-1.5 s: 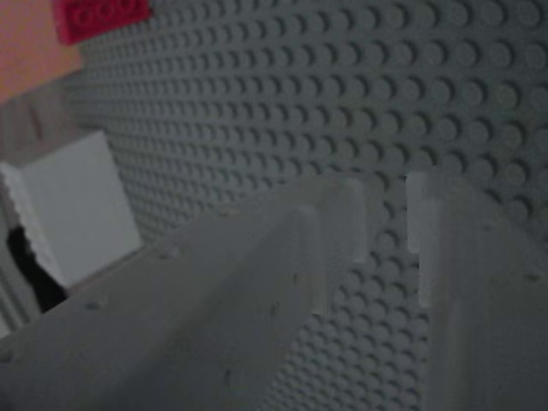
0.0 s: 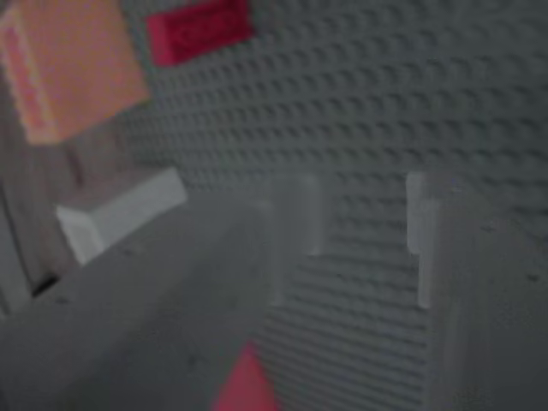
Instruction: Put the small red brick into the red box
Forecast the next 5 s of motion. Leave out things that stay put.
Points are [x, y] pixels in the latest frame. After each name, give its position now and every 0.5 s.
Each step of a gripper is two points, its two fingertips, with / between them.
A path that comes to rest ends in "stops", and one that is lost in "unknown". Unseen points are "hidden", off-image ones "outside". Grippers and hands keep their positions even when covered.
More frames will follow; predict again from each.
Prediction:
small red brick: [200, 30] [269, 80] [338, 130] [377, 166] [370, 182] [363, 197] [362, 198] [362, 200] hidden hidden hidden
white robot gripper: [330, 202]/[411, 204] [305, 200]/[411, 202] [280, 198]/[411, 201] [273, 198]/[411, 200] [293, 200]/[412, 200] [313, 202]/[413, 199] [313, 202]/[413, 200] [313, 202]/[413, 200] [334, 203]/[412, 201] [371, 204]/[411, 202] [378, 205]/[411, 203]

